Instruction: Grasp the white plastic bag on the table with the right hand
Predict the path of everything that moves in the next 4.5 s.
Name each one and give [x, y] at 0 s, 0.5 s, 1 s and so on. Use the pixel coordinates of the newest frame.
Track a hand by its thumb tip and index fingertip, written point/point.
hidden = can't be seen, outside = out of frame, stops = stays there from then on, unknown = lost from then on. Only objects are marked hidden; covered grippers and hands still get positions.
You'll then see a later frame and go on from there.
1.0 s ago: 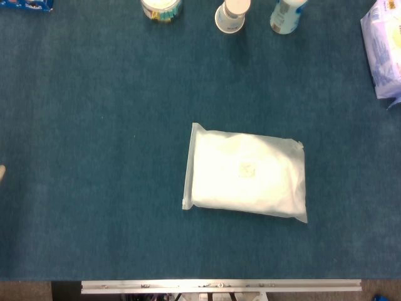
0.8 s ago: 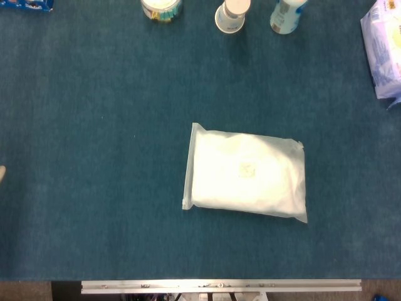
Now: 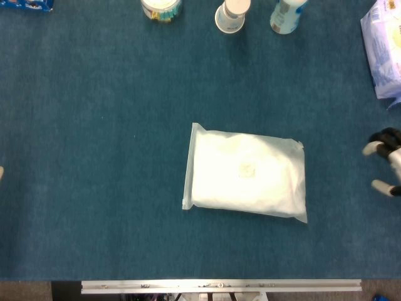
white plastic bag: [246, 172] [246, 172] [246, 172] [248, 172] [252, 172] [258, 171] stops
right robot hand: [373, 183]/[364, 152] [326, 191]/[300, 151] [304, 190]/[280, 154] [303, 189]/[284, 163] [305, 187]/[289, 163] [308, 188]/[297, 169] [307, 191]/[291, 170] [307, 189]/[294, 170] [316, 193]/[290, 155] [366, 184]/[340, 139]

